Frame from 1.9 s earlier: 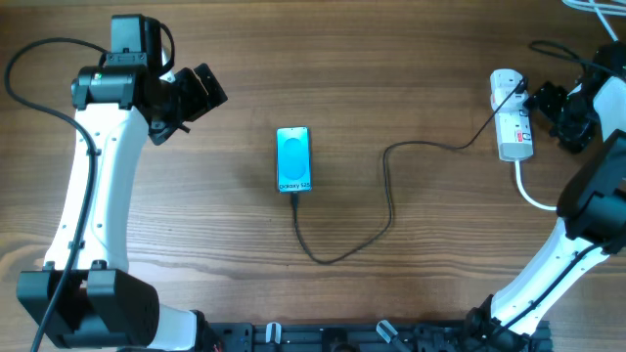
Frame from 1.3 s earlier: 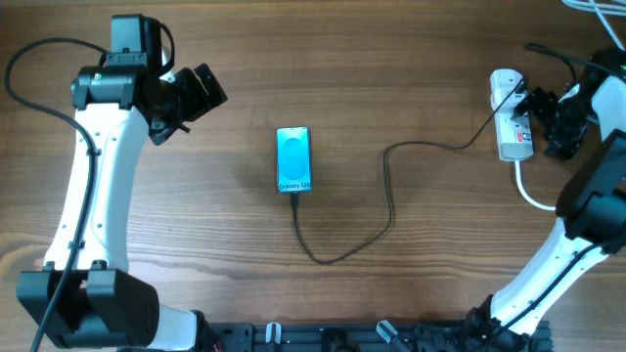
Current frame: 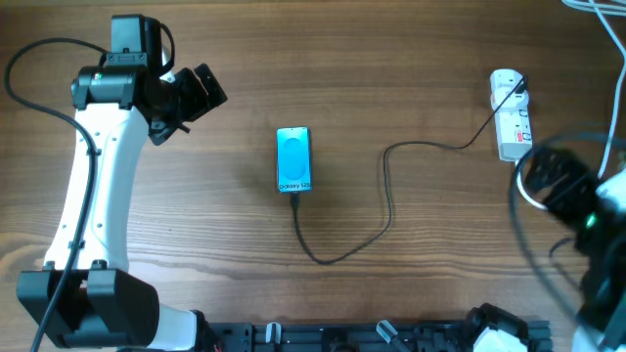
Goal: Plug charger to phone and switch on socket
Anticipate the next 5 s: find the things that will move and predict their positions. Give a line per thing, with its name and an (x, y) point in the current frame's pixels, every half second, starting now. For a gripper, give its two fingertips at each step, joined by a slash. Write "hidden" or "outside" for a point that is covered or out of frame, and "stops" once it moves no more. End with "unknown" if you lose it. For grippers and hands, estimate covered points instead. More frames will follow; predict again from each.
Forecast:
robot's right gripper: (535, 154)/(579, 187) (508, 190)/(532, 233) (517, 184)/(541, 228) (525, 163)/(568, 193) (465, 176)/(521, 170) (451, 181)/(507, 169) (458, 174)/(515, 168) (456, 180)/(510, 178) stops

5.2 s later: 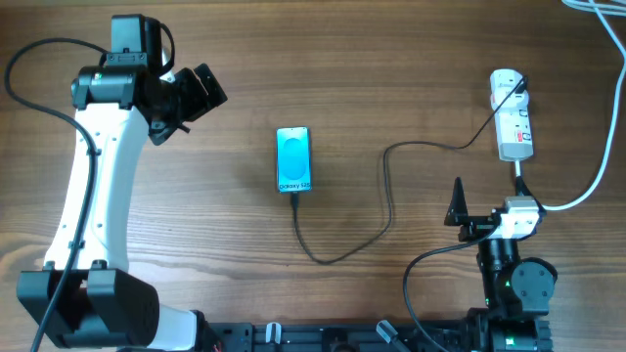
robot's left gripper: (179, 123)/(221, 95) (179, 124)/(221, 96) (164, 149)/(209, 123) (175, 163)/(225, 159) (168, 179)/(224, 188) (170, 175)/(225, 185) (163, 173)/(218, 179) (168, 185)/(219, 184) (166, 187)/(217, 186) (163, 187)/(215, 186) (159, 188)/(212, 186)

